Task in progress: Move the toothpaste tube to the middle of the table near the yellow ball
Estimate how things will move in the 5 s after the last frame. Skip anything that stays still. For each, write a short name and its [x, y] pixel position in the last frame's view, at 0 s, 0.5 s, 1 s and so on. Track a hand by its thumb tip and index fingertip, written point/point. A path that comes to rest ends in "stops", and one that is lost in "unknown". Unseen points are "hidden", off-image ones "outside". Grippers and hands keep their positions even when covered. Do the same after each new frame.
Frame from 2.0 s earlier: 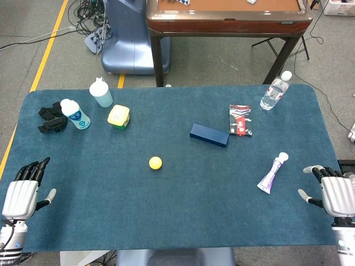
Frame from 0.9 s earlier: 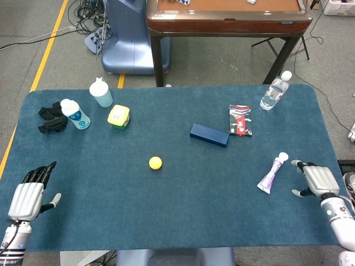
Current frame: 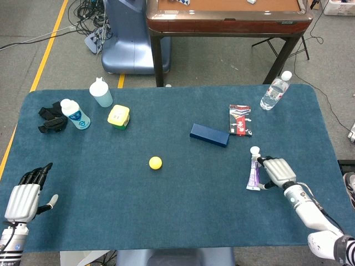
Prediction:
purple and white toothpaste tube: [254, 170] [248, 172] [248, 172] [247, 172] [245, 175] [245, 175] [245, 174] [245, 175] [244, 176] [239, 172] [228, 170]
left robot hand: [57, 196]/[52, 163] [57, 196]/[52, 163] [55, 197]/[49, 165] [52, 198]/[45, 165] [49, 199]/[42, 166] [49, 200]/[42, 167] [46, 201]/[38, 168] [46, 202]/[37, 169] [46, 201]/[37, 169] [54, 198]/[50, 164] [80, 192]/[88, 159]
right robot hand: [258, 186]/[254, 158] [251, 187]/[242, 158] [262, 174]/[257, 145] [252, 175]/[247, 146] [233, 188]/[222, 160] [245, 182]/[238, 159] [245, 179]/[241, 162] [243, 180]/[240, 166] [241, 180]/[239, 168] [236, 176]/[235, 164] [225, 173]/[221, 161]

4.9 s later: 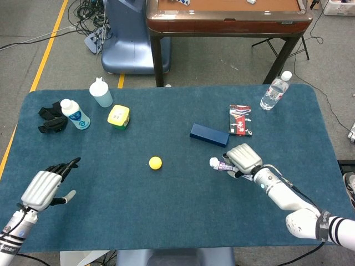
purple and white toothpaste tube: [231, 168] [214, 174] [192, 178] [183, 181] [183, 181] [181, 179] [180, 176] [181, 177] [174, 181] [156, 186] [145, 188]
left robot hand: [74, 192]/[80, 158] [103, 191]/[121, 163] [129, 196]/[153, 176] [143, 198]/[168, 182] [140, 197]/[164, 180] [135, 197]/[158, 178] [131, 194]/[152, 173] [113, 177]/[126, 156] [104, 165]/[112, 142] [114, 163]/[126, 137] [125, 169]/[137, 139]
right robot hand: [229, 172]/[225, 160] [211, 177]/[204, 165] [190, 181]/[183, 170] [181, 184]/[174, 173] [180, 184]/[174, 174] [180, 183]/[174, 172] [178, 180]/[173, 169] [179, 180]/[176, 169] [173, 184]/[172, 173] [155, 190]/[154, 179] [144, 192]/[144, 180]

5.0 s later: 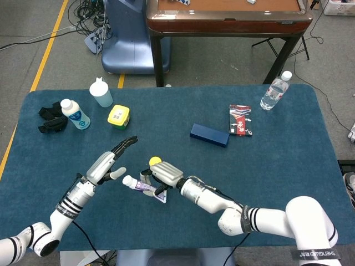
purple and white toothpaste tube: [145, 188] [143, 188] [141, 186] [140, 185] [141, 184] [144, 185] [155, 186] stops
left robot hand: [125, 169]/[137, 139] [132, 174]/[146, 143] [135, 176]/[150, 145] [137, 176]/[152, 146] [136, 174]/[151, 145] [135, 173]/[150, 144] [124, 170]/[137, 138] [116, 170]/[126, 138] [108, 170]/[112, 135] [80, 176]/[74, 137] [52, 189]/[41, 151]
right robot hand: [144, 192]/[144, 180] [141, 191]/[141, 180] [138, 189]/[139, 178] [137, 187]/[138, 176] [137, 186]/[139, 175] [140, 187]/[141, 177] [152, 188]/[150, 178] [156, 186]/[147, 174] [172, 167]/[161, 147] [240, 154]/[237, 139] [287, 172]/[290, 167]

